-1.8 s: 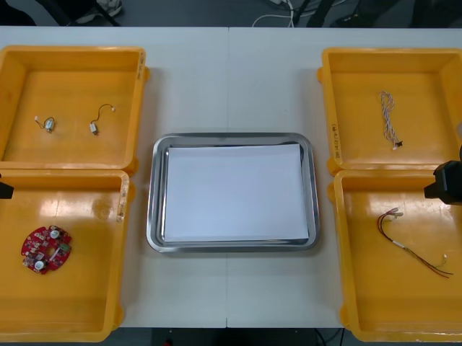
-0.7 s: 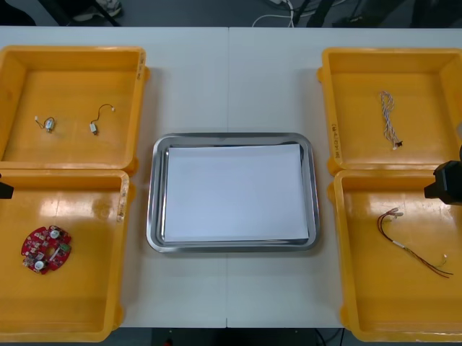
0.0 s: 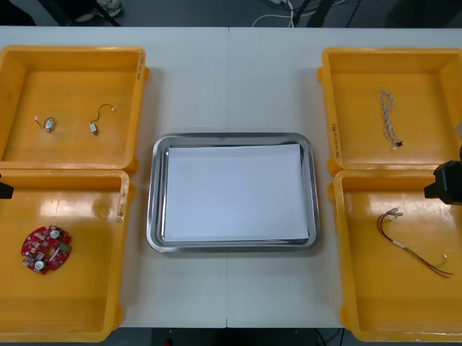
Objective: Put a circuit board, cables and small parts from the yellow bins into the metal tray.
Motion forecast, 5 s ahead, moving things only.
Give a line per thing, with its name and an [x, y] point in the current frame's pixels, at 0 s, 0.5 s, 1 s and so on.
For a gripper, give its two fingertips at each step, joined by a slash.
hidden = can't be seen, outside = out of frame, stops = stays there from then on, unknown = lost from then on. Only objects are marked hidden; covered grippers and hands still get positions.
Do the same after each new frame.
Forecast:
robot's left gripper: [12, 194]/outside [12, 194]/outside [12, 194]/outside [12, 194]/outside [12, 194]/outside [12, 194]/outside [12, 194]/outside [13, 197]/outside [13, 198]/outside [29, 196]/[1, 200] [46, 201]/[18, 210]
robot's right gripper: [426, 194]/[453, 196] [426, 194]/[453, 196] [426, 194]/[453, 196] [426, 194]/[453, 196] [426, 194]/[453, 196] [426, 194]/[453, 196] [426, 194]/[453, 196] [426, 194]/[453, 196] [428, 188]/[454, 190] [430, 212]/[456, 215] [421, 225]/[446, 226]

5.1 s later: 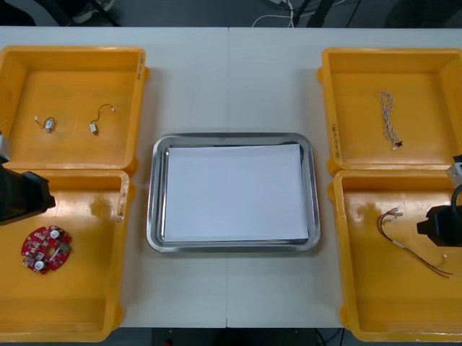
round red circuit board: [46, 249] [46, 249] [46, 249] [46, 249] [46, 249] [46, 249] [46, 250] [44, 251] [42, 252] [34, 249] [24, 230]
red and black wire harness: [411, 244] [411, 244] [411, 244] [411, 244] [411, 244] [411, 244] [412, 244] [413, 246] [414, 248] [422, 245] [443, 234]
robot's left gripper: [53, 203]/[26, 212] [62, 226]/[37, 241] [61, 244]/[36, 260] [62, 233]/[39, 249] [68, 234]/[46, 250] [74, 236]/[52, 251] [76, 242]/[55, 257] [67, 250]/[64, 252] [67, 250]/[64, 252] [50, 263]/[47, 265] [46, 232]/[42, 234]
robot's right gripper: [418, 229]/[443, 230] [402, 241]/[424, 234] [405, 238]/[422, 224] [398, 248]/[412, 231] [391, 246]/[405, 230] [391, 247]/[405, 231] [389, 248]/[403, 233] [396, 240]/[396, 239] [395, 239]/[395, 239] [411, 243]/[412, 243] [439, 232]/[439, 231]

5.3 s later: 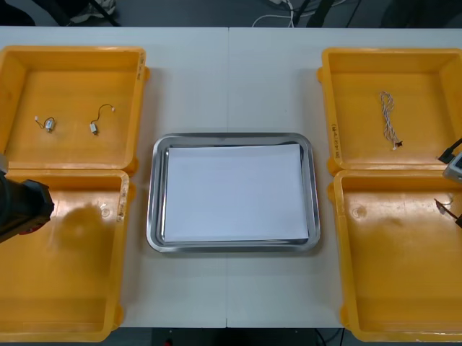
round red circuit board: [25, 210] [54, 175] [99, 158] [144, 165] [167, 186] [177, 202] [183, 208] [189, 210] stops
red and black wire harness: [460, 225] [449, 196] [425, 186] [401, 186] [383, 186] [376, 185] [374, 185] [374, 185] [374, 185] [371, 187] [357, 193]
robot's left gripper: [47, 218]/[44, 220] [64, 185]/[60, 186] [113, 176]/[110, 176] [155, 184]/[151, 183] [173, 207]/[170, 206] [177, 224]/[174, 223] [192, 224]/[189, 223] [195, 228]/[192, 227] [204, 232]/[183, 224] [199, 233]/[178, 225] [184, 204]/[161, 198]
robot's right gripper: [460, 223]/[460, 222] [453, 192]/[454, 192] [411, 175]/[412, 175] [383, 176]/[384, 175] [363, 178]/[364, 177] [356, 177]/[356, 177] [355, 178]/[356, 177] [355, 178]/[355, 177] [355, 178]/[355, 177] [355, 178]/[355, 177] [336, 186]/[337, 185]

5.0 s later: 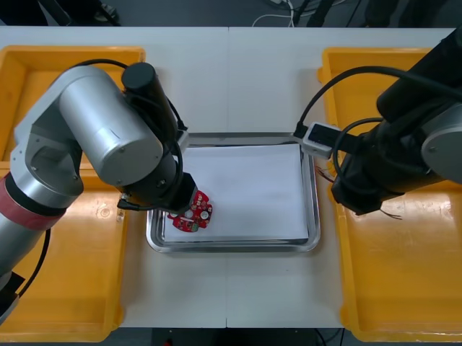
red and black wire harness: [357, 193] [310, 201] [287, 207] [275, 210] [270, 211] stops
robot's left gripper: [184, 204]/[161, 198] [156, 178]/[133, 172] [121, 153]/[97, 151] [65, 143]/[39, 140] [50, 150]/[24, 148] [40, 146]/[14, 142] [40, 130]/[15, 127] [42, 123]/[17, 123] [50, 122]/[26, 121] [53, 125]/[30, 124] [58, 129]/[36, 128]
robot's right gripper: [336, 186]/[337, 185] [289, 198]/[289, 197] [269, 201]/[269, 200] [260, 210]/[260, 209] [251, 212]/[251, 211] [259, 212]/[259, 211] [260, 224]/[261, 202] [268, 220]/[270, 196] [275, 192]/[282, 168] [300, 152]/[311, 129] [354, 123]/[371, 107]

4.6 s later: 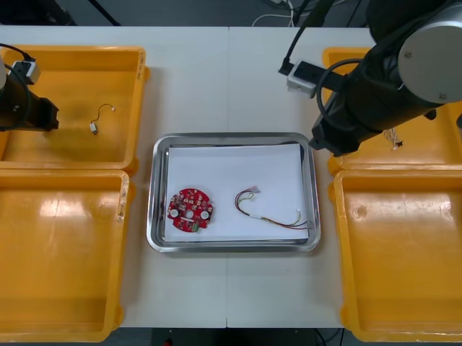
robot's left gripper: [55, 126]/[33, 125] [58, 130]/[36, 129] [58, 131]/[36, 130] [49, 128]/[45, 128] [50, 128]/[46, 128] [41, 129]/[37, 128] [24, 117]/[19, 117] [38, 113]/[33, 112] [93, 124]/[88, 123] [147, 142]/[142, 141] [169, 155]/[165, 154]
robot's right gripper: [313, 144]/[325, 122] [362, 120]/[380, 105] [387, 112]/[407, 102] [402, 108]/[424, 102] [417, 99]/[441, 96] [405, 92]/[428, 91] [388, 97]/[410, 97] [381, 113]/[402, 113] [376, 119]/[395, 120] [383, 117]/[385, 117] [384, 117]/[384, 117]

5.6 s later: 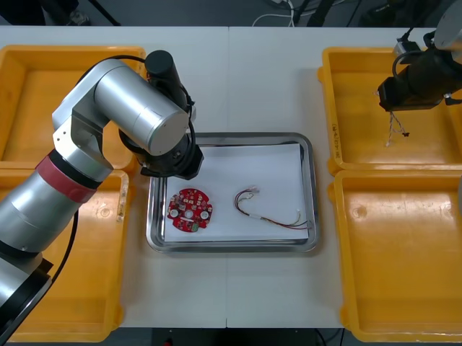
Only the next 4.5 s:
twisted white cable: [391, 116] [403, 110] [422, 101] [409, 84] [352, 103] [314, 125] [276, 148] [264, 154] [261, 161] [258, 170]
robot's left gripper: [181, 168]/[177, 167] [184, 168]/[180, 167] [191, 171]/[174, 166] [196, 170]/[176, 165] [182, 158]/[160, 154] [159, 139]/[136, 135] [134, 130]/[110, 128] [123, 120]/[100, 119] [113, 113]/[90, 111] [110, 117]/[89, 116]
robot's right gripper: [388, 109]/[388, 109] [400, 102]/[400, 102] [419, 94]/[419, 94] [404, 77]/[404, 77] [351, 97]/[352, 97] [309, 131]/[309, 130] [281, 145]/[281, 144] [266, 146]/[266, 145] [261, 155]/[261, 154] [262, 163]/[262, 163]

